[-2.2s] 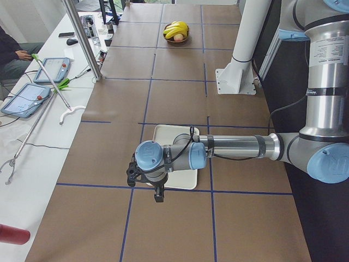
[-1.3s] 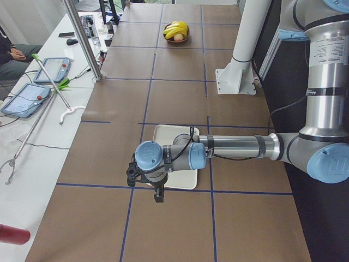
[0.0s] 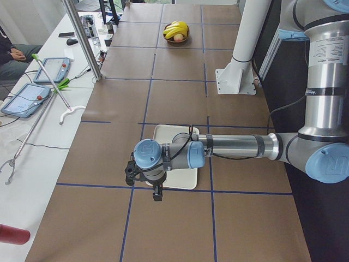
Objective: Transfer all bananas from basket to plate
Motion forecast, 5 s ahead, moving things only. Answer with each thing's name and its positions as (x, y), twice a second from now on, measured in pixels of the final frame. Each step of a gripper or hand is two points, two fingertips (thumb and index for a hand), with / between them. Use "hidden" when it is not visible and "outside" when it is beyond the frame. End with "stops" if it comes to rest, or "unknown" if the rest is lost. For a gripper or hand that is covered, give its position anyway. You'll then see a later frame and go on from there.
robot's left gripper: (160, 195)/(161, 174) (158, 192)/(159, 171) (151, 186)/(153, 165) stops
robot's right gripper: outside outside (168, 5)/(167, 1) (172, 17)/(171, 13) (177, 27)/(176, 24) (180, 30)/(178, 26) (181, 31)/(179, 27) (181, 31)/(179, 28) (181, 31)/(179, 28) (180, 31)/(180, 29) (179, 27)/(178, 25)

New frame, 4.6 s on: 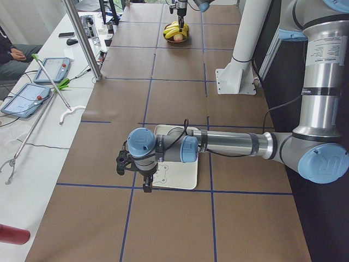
yellow banana: (176, 26) (174, 24) (169, 30) (165, 40) (169, 46) (173, 53) (176, 57) stops
robot's left gripper: (150, 187)/(152, 167) (149, 186)/(151, 166) (142, 168)/(143, 149) (142, 130)/(141, 114) (148, 96)/(145, 82) (159, 66)/(154, 53) (167, 60)/(161, 47) (167, 60)/(161, 48) (169, 61)/(163, 48) (170, 60)/(165, 49) (169, 58)/(167, 53)
robot's right gripper: (180, 31)/(180, 29) (179, 25)/(178, 23) (172, 24)/(172, 23) (171, 40)/(171, 40) (176, 48)/(176, 48) (179, 54)/(179, 55) stops

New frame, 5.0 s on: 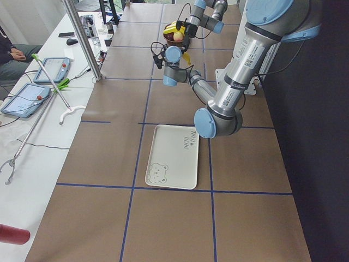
yellow banana: (177, 55) (170, 72) (163, 89) (165, 120) (171, 154) (172, 162) (173, 163) stops
robot's left gripper: (169, 58)/(167, 53) (166, 60)/(164, 55) (154, 83)/(153, 78) (155, 130)/(155, 124) (164, 156)/(164, 150) (166, 165)/(166, 156) (166, 160)/(165, 144) (158, 151)/(157, 134) (157, 149)/(156, 132) stops
robot's right gripper: (182, 53)/(182, 55) (182, 50)/(182, 53) (178, 45)/(179, 49) (173, 40)/(173, 39) (170, 34)/(170, 32) (169, 32)/(170, 30) (171, 27)/(171, 25) (175, 23)/(175, 19) (177, 21)/(177, 18) (179, 25)/(179, 22) (179, 24)/(178, 22)

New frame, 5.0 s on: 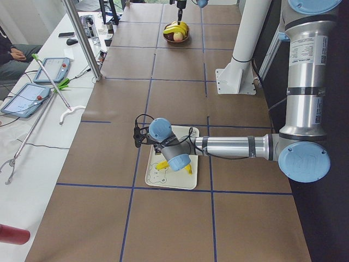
yellow banana: (177, 27) (177, 27) (177, 27) (177, 27) (177, 27) (177, 27) (174, 20) (170, 17) (162, 26) (158, 35) (166, 44)
black smartphone: (67, 34) (67, 34) (67, 34) (67, 34) (67, 34) (67, 34) (67, 34) (60, 33) (35, 28) (18, 24) hidden
hand on the left: (22, 55)/(26, 58) (22, 55)/(26, 58) (22, 55)/(26, 58) (23, 54)/(26, 58) (23, 54)/(27, 58) (24, 54)/(28, 58) (25, 55)/(27, 59) (24, 51)/(26, 56) (16, 36)/(24, 40) (11, 25)/(23, 29) outside
hand on the right: (20, 51)/(23, 55) (20, 51)/(23, 55) (20, 51)/(23, 55) (20, 51)/(24, 55) (21, 51)/(25, 55) (21, 51)/(26, 55) (41, 45)/(47, 45) (52, 41)/(58, 39) (35, 45)/(40, 45) (23, 47)/(27, 50) outside
robot's left gripper: (157, 149)/(155, 132) (156, 149)/(155, 132) (156, 148)/(155, 131) (156, 148)/(155, 131) (156, 148)/(154, 131) (156, 148)/(154, 131) (156, 147)/(154, 131) (155, 146)/(153, 129) (149, 133)/(147, 117) (150, 98)/(145, 84) (162, 67)/(156, 54)
robot's right gripper: (179, 24)/(178, 22) (178, 22)/(178, 20) (179, 24)/(179, 22) (180, 25)/(180, 23) (181, 26)/(180, 23) (181, 27)/(181, 25) (179, 24)/(179, 22) (175, 12)/(175, 11) (164, 21)/(164, 21) (162, 35)/(163, 36) (172, 47)/(172, 48)

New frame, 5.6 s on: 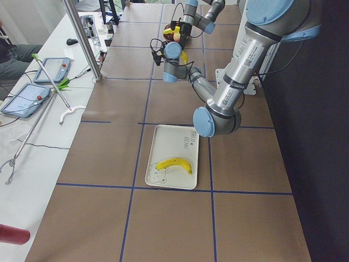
yellow banana: (175, 54) (175, 54) (176, 54) (176, 54) (175, 54) (168, 70) (169, 102) (174, 141) (176, 151) (176, 154) (176, 154)
robot's left gripper: (169, 61)/(164, 48) (173, 60)/(169, 50) (173, 59)/(169, 49) (171, 56)/(169, 51) (170, 56)/(168, 51) (161, 68)/(159, 64) (162, 107)/(161, 102) (169, 139)/(169, 134) (171, 149)/(172, 139) (171, 148)/(172, 133) (168, 141)/(169, 125)
robot's right gripper: (179, 53)/(179, 54) (180, 53)/(180, 55) (180, 54)/(181, 55) (181, 53)/(181, 55) (181, 49)/(181, 52) (176, 39)/(177, 43) (171, 29)/(171, 30) (172, 26)/(171, 26) (171, 26)/(171, 26) (173, 24)/(172, 23) (177, 21)/(176, 19)

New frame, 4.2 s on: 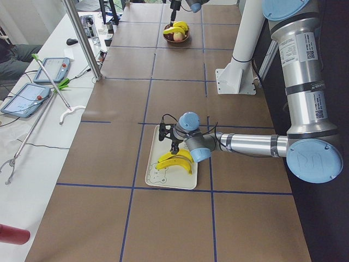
yellow banana: (178, 26) (178, 26) (178, 26) (178, 26) (178, 25) (177, 22) (177, 19) (172, 23) (164, 32) (157, 40) (164, 48)
robot's left gripper: (171, 150)/(172, 136) (170, 144)/(171, 129) (168, 140)/(168, 125) (166, 139)/(167, 124) (165, 138)/(166, 123) (165, 138)/(166, 123) (165, 138)/(166, 123) (165, 137)/(166, 122) (160, 123)/(159, 108) (156, 92)/(151, 78) (158, 73)/(151, 61)
robot's right gripper: (171, 26)/(171, 26) (174, 23)/(173, 21) (179, 19)/(178, 17) (180, 20)/(180, 18) (181, 22)/(181, 20) (181, 24)/(181, 21) (181, 22)/(180, 21) (176, 7)/(176, 6) (161, 14)/(162, 15) (162, 38)/(163, 39) (172, 53)/(173, 54)

